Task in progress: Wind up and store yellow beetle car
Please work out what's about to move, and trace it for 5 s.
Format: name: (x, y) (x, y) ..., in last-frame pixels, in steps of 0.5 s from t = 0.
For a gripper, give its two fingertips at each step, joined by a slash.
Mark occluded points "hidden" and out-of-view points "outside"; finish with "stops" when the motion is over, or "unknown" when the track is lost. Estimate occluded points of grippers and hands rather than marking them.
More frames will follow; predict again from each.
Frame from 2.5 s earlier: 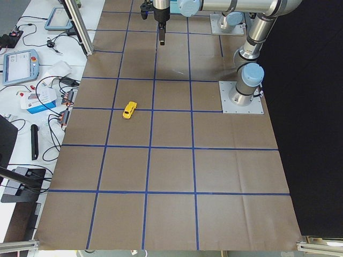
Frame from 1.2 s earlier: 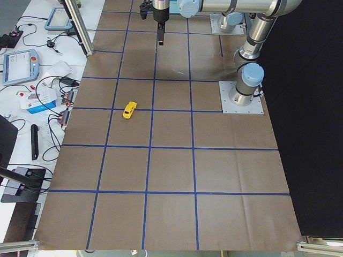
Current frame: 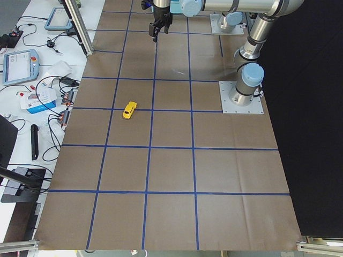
robot's left gripper: (155, 42)/(166, 34) (151, 38)/(166, 35) (149, 38)/(166, 37) (146, 46)/(163, 46) (140, 58)/(157, 59) (135, 66)/(152, 68) (133, 77)/(149, 80) (132, 79)/(148, 83) (131, 81)/(147, 84) (129, 84)/(144, 87) (126, 89)/(141, 92)

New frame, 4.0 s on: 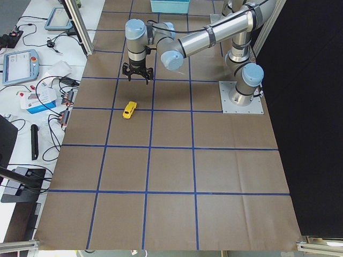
robot's left gripper: (131, 80)/(147, 84) (129, 84)/(144, 87) (126, 89)/(141, 92) (125, 93)/(139, 96) (124, 96)/(138, 99) (124, 100)/(138, 103) (123, 103)/(137, 106) (122, 104)/(135, 108) (123, 105)/(136, 109) (123, 106)/(137, 110) (125, 107)/(136, 110)

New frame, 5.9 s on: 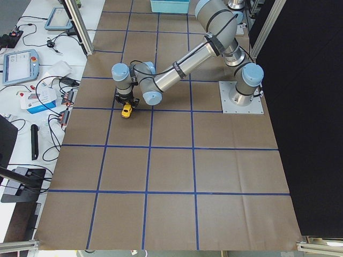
yellow beetle toy car: (128, 109) (128, 105) (128, 101) (130, 96) (131, 91) (133, 85) stops
robot's left gripper: (126, 106)/(133, 108) (126, 104)/(133, 106) (126, 100)/(133, 101) (127, 92)/(134, 94) (129, 84)/(135, 86) (132, 82)/(138, 84) stops

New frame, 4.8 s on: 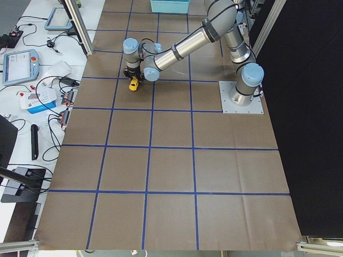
yellow beetle toy car: (135, 83) (135, 83) (135, 83) (134, 84) (134, 84) (134, 85) (134, 85) (133, 86) (132, 87) (132, 89) (132, 90)
robot's left gripper: (133, 81)/(140, 83) (133, 81)/(140, 83) (134, 81)/(140, 83) (134, 82)/(140, 84) (133, 82)/(140, 84) (133, 82)/(139, 84) (133, 83)/(139, 85) (132, 84)/(139, 86) (132, 85)/(138, 88) (132, 87)/(138, 89) (131, 89)/(137, 91)

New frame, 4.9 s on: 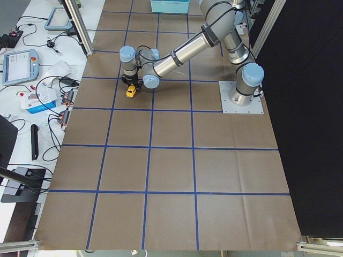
yellow beetle toy car: (132, 90) (132, 92) (131, 93) (131, 95) (130, 97) (130, 99) (130, 99) (134, 94) (138, 86) (144, 78) (150, 69)
robot's left gripper: (131, 88)/(137, 90) (131, 90)/(137, 93) (131, 92)/(137, 94) (130, 94)/(137, 96) (130, 96)/(136, 98) (129, 97)/(135, 100) (129, 98)/(135, 101) (126, 96)/(138, 101) stops

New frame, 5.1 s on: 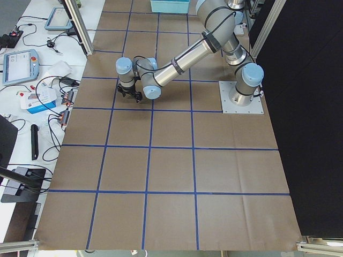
yellow beetle toy car: (151, 69) (154, 64) (157, 59) (160, 55) (163, 51) (164, 49) stops
robot's left gripper: (126, 96)/(138, 101) (126, 96)/(138, 101) (126, 96)/(138, 101) (126, 96)/(138, 101) (125, 96)/(138, 101) (125, 96)/(138, 100) (123, 94)/(137, 97) (120, 93)/(134, 92) (114, 90)/(128, 86) (121, 81)/(130, 71) (139, 69)/(140, 57)
robot's right gripper: outside outside outside outside outside outside outside outside outside (169, 5)/outside (173, 18)/(165, 13)

